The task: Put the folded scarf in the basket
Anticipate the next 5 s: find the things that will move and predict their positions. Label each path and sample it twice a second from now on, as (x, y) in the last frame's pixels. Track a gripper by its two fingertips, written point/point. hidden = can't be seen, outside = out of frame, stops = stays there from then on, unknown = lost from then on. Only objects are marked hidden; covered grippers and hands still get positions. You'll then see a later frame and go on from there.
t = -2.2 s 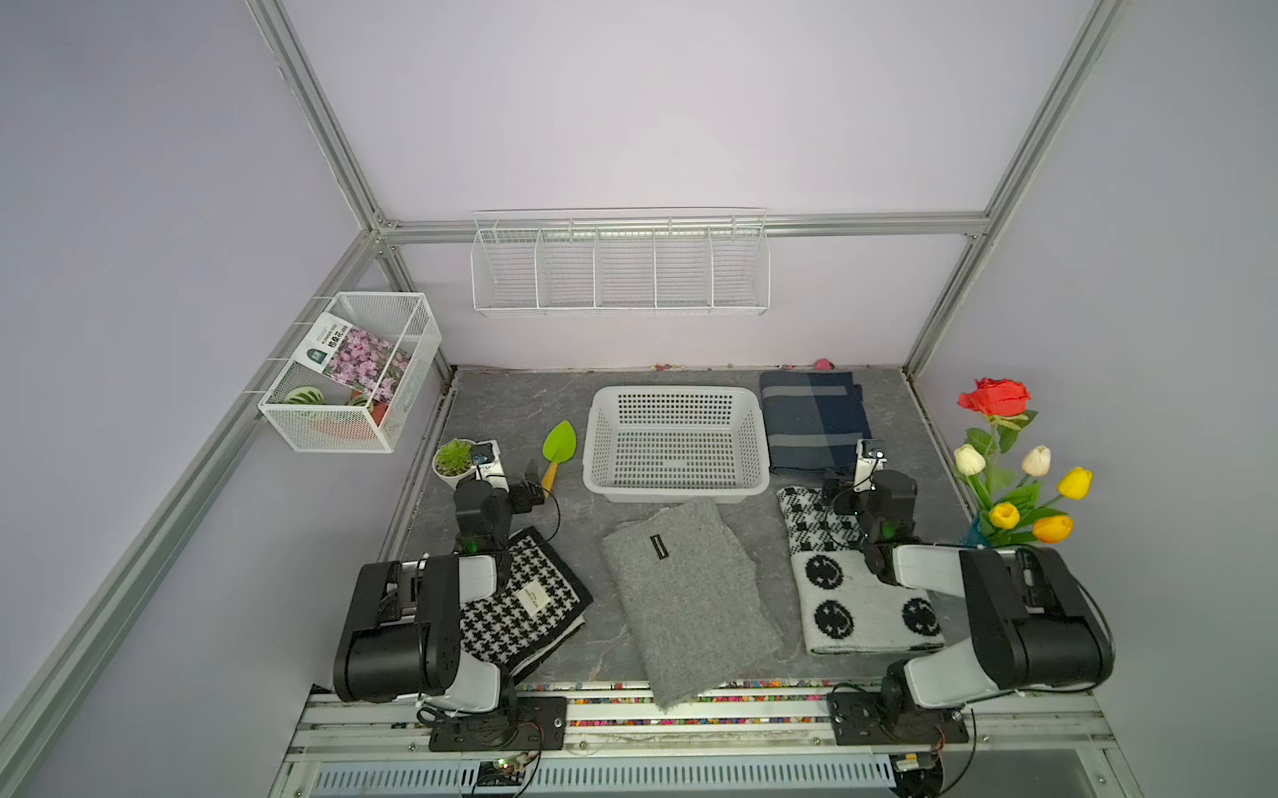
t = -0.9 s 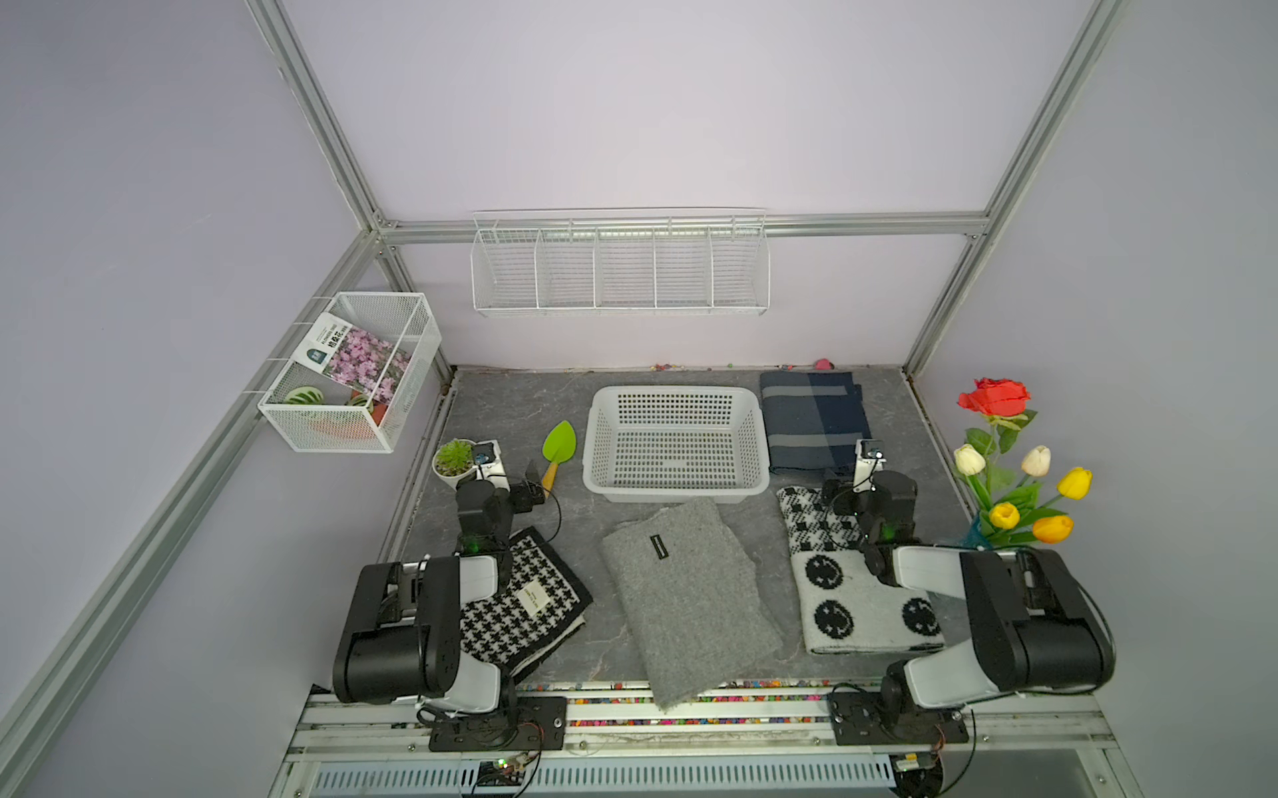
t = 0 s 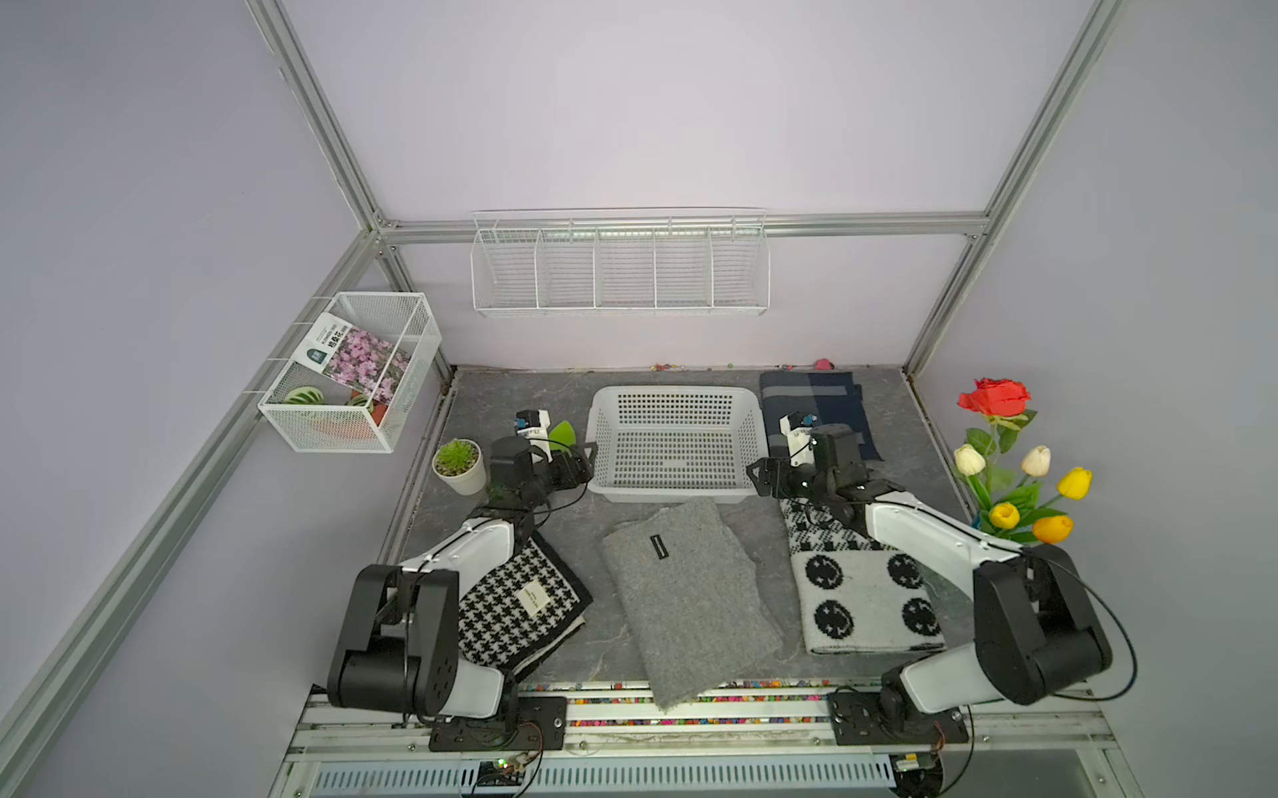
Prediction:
robot's left gripper: (562, 453)/(596, 446) (579, 467)/(602, 461) (579, 472)/(604, 466) (580, 462)/(614, 458) (603, 504)/(636, 509) (611, 543)/(642, 549) (624, 549)/(648, 552) (634, 591)/(650, 593) (627, 575)/(653, 579) (633, 557)/(658, 562) (634, 600)/(656, 607)
robot's right gripper: (747, 469)/(781, 469) (743, 475)/(765, 475) (740, 475)/(766, 474) (748, 478)/(779, 473) (714, 594)/(733, 574) (714, 624)/(733, 607) (723, 613)/(745, 598) (724, 613)/(747, 598) (716, 600)/(742, 583) (705, 589)/(729, 571) (665, 598)/(686, 576)

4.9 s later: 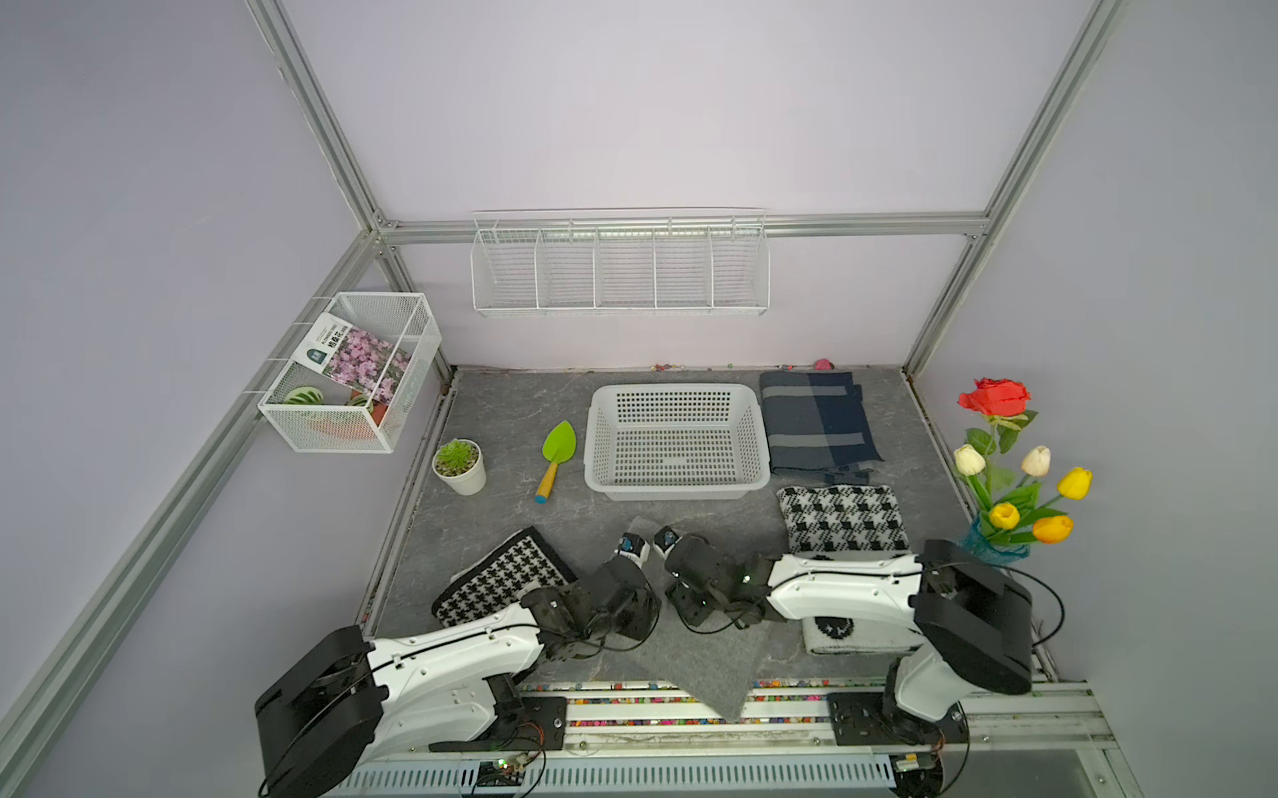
gray folded scarf: (691, 610) (688, 610) (685, 610) (684, 608) (684, 603) (684, 599) (682, 600) (681, 600) (682, 602) (686, 588) (691, 561)
robot's left gripper: (636, 597)/(658, 604) (625, 584)/(655, 591) (636, 561)/(667, 573) (641, 567)/(670, 580) (646, 566)/(676, 579) (606, 558)/(649, 566) (600, 556)/(642, 556) (627, 566)/(638, 566) (636, 563)/(640, 563) (638, 564)/(643, 565) (636, 522)/(640, 523)
robot's right gripper: (672, 598)/(693, 577) (684, 594)/(712, 570) (739, 627)/(773, 611) (735, 625)/(779, 613) (719, 601)/(736, 598) (739, 590)/(753, 586) (731, 589)/(745, 584) (729, 589)/(740, 585) (733, 587)/(736, 585) (731, 584)/(733, 582) (741, 545)/(744, 542)

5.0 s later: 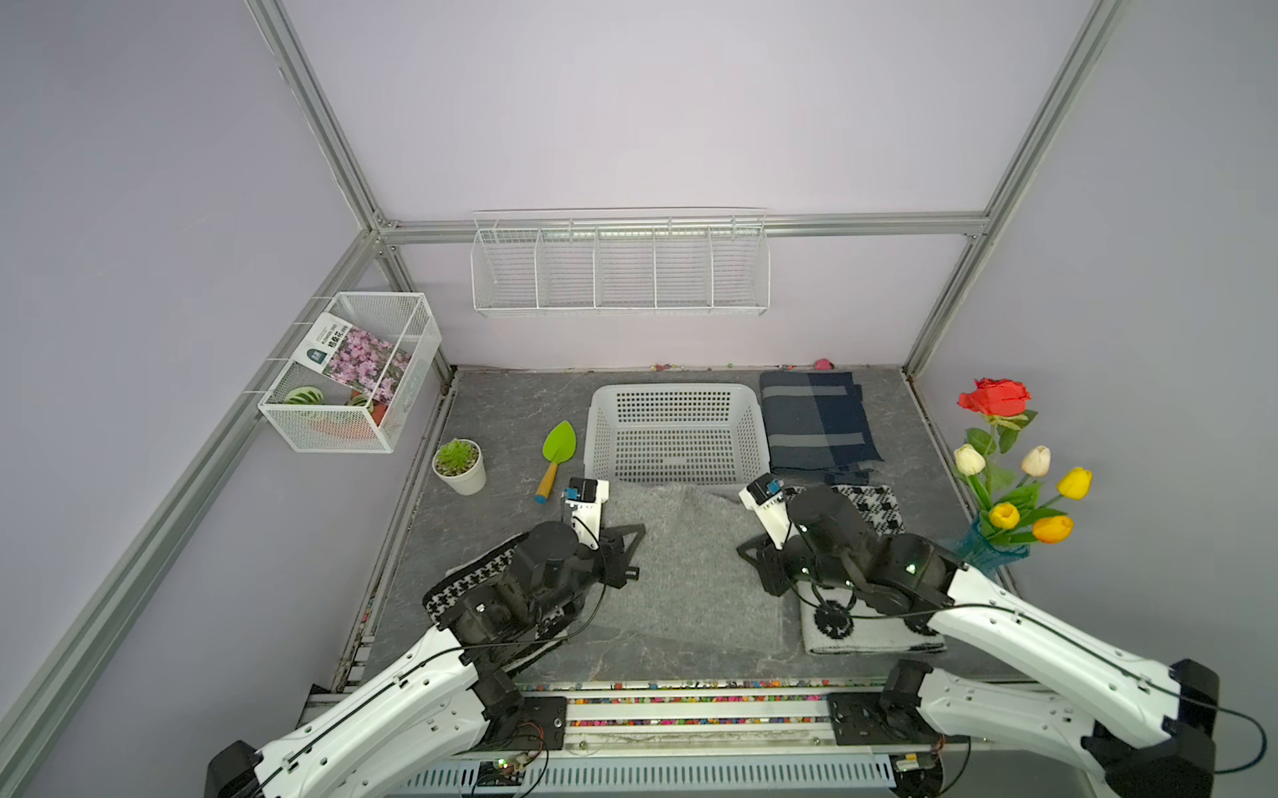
gray folded scarf: (691, 567) (693, 489) (684, 440) stops
robot's left gripper: (636, 526)/(641, 527) (631, 454)/(636, 454) (616, 411)/(621, 410) (625, 420)/(629, 419) (624, 427)/(633, 424) (616, 430)/(636, 423) (608, 420)/(634, 413) (629, 405)/(652, 399) (635, 427)/(657, 421) (633, 395)/(657, 391) (627, 470)/(653, 468)
robot's right gripper: (740, 549)/(743, 547) (739, 465)/(743, 463) (726, 422)/(729, 421) (718, 427)/(721, 426) (721, 435)/(724, 434) (716, 437)/(734, 430) (723, 433)/(745, 424) (706, 422)/(724, 415) (716, 432)/(734, 424) (720, 429)/(741, 421) (748, 496)/(772, 487)

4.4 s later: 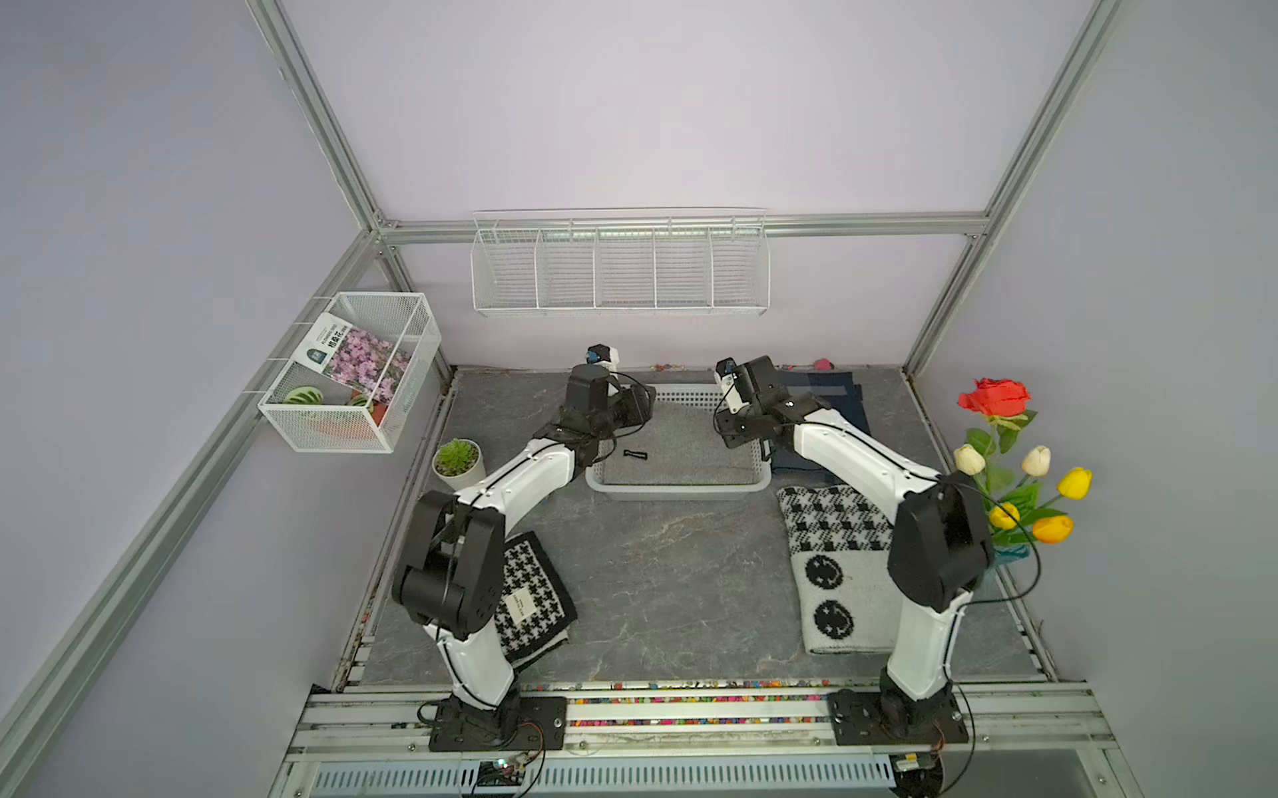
white scarf with black circles and checks: (857, 571) (857, 571) (857, 571) (856, 572) (851, 577) (847, 582) (835, 591) (812, 601) (806, 604) (786, 611) (771, 614)
robot's left gripper: (633, 397)/(656, 392) (630, 455)/(655, 453) (609, 523)/(636, 520) (610, 519)/(636, 517) (610, 517)/(637, 515) (610, 517)/(636, 515) (611, 518)/(637, 516) (611, 521)/(638, 518) (612, 521)/(638, 519) (612, 522)/(639, 519) (643, 544)/(670, 544)
robot's right gripper: (720, 426)/(740, 418) (743, 491)/(766, 482) (775, 514)/(805, 508) (780, 503)/(811, 494) (784, 513)/(806, 504) (776, 527)/(784, 522) (751, 568)/(757, 560) (715, 622)/(721, 607) (755, 562)/(777, 551) (719, 604)/(736, 586) (725, 578)/(745, 561)

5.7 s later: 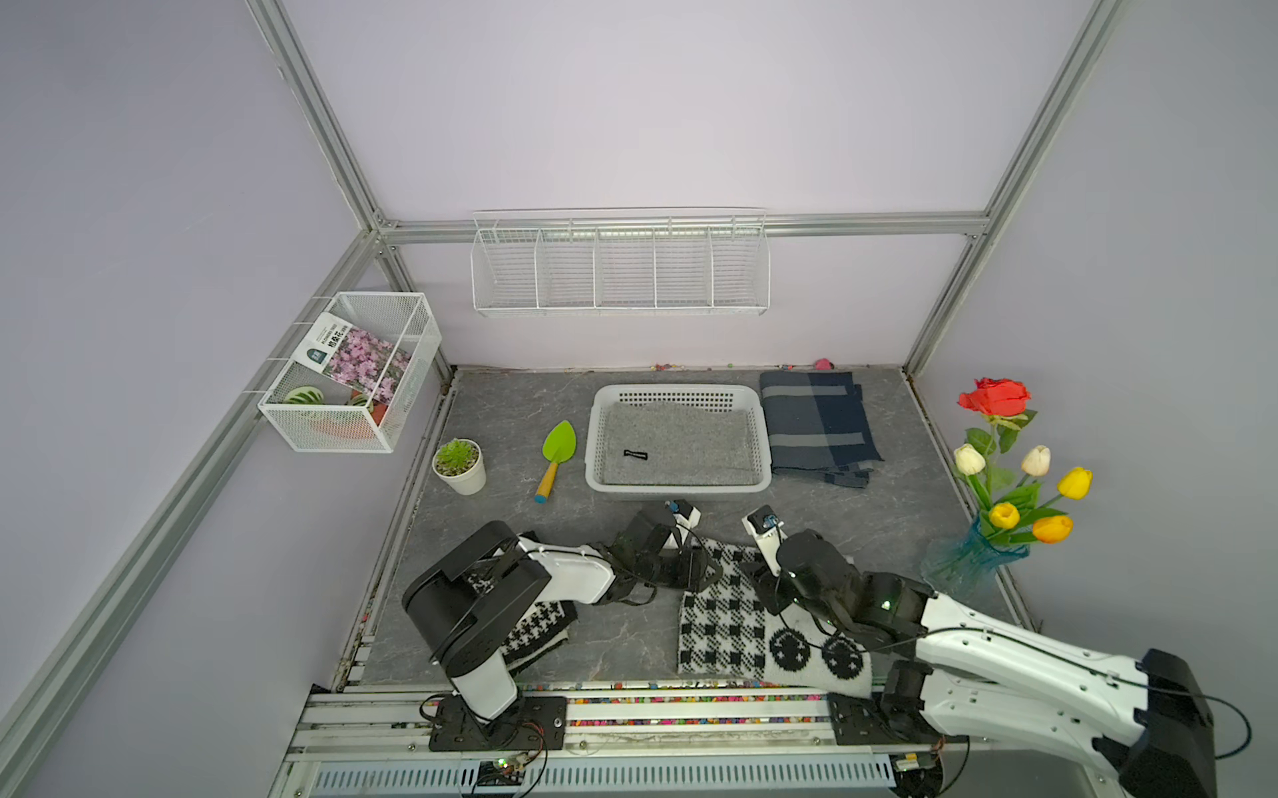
white scarf with black circles and checks: (771, 614) (729, 607) (709, 596) (704, 590) (702, 590) (702, 583) (704, 544) (693, 473) (682, 439) stops
robot's left gripper: (702, 572)/(721, 575) (671, 580)/(676, 580) (621, 570)/(644, 568) (626, 568)/(649, 565) (640, 567)/(643, 566) (637, 560)/(641, 560) (647, 512)/(651, 512) (640, 411)/(644, 410) (625, 413)/(629, 412) stops
robot's right gripper: (741, 565)/(764, 549) (744, 564)/(768, 550) (756, 559)/(784, 554) (739, 554)/(765, 553) (738, 558)/(742, 558) (737, 553)/(741, 552) (742, 519)/(745, 517) (731, 424)/(735, 424) (713, 417)/(717, 417) stops

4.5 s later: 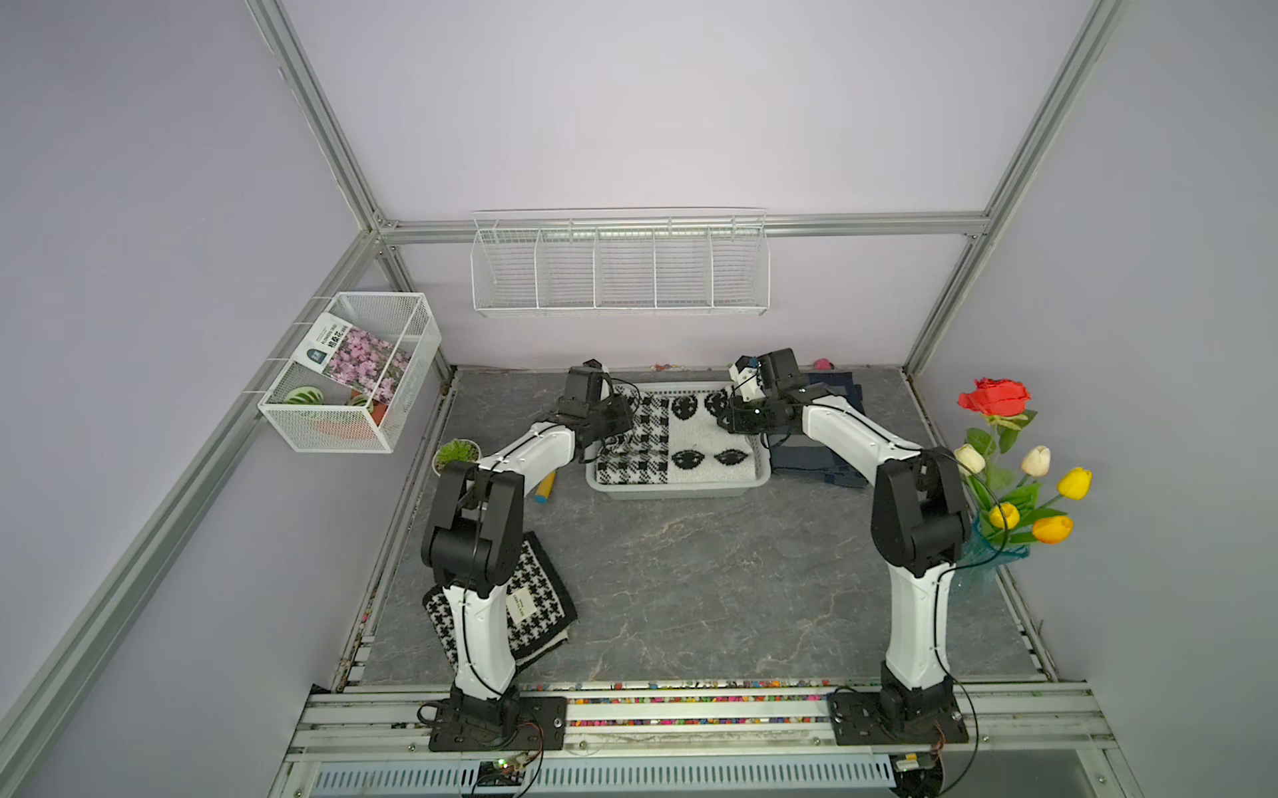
robot's left gripper: (627, 414)/(631, 413) (619, 412)/(634, 407) (615, 405)/(635, 399) (606, 396)/(628, 390) (622, 383)/(645, 378) (627, 416)/(648, 411) (624, 405)/(646, 400) (617, 390)/(642, 386) (566, 463)/(594, 457) (525, 538)/(560, 517) (528, 568)/(561, 541)
robot's right gripper: (719, 422)/(723, 422) (717, 418)/(726, 418) (719, 412)/(731, 411) (725, 405)/(744, 403) (715, 398)/(732, 394) (713, 441)/(727, 439) (720, 441)/(735, 438) (723, 470)/(741, 462) (713, 537)/(729, 527) (702, 556)/(717, 543) (695, 564)/(710, 550)

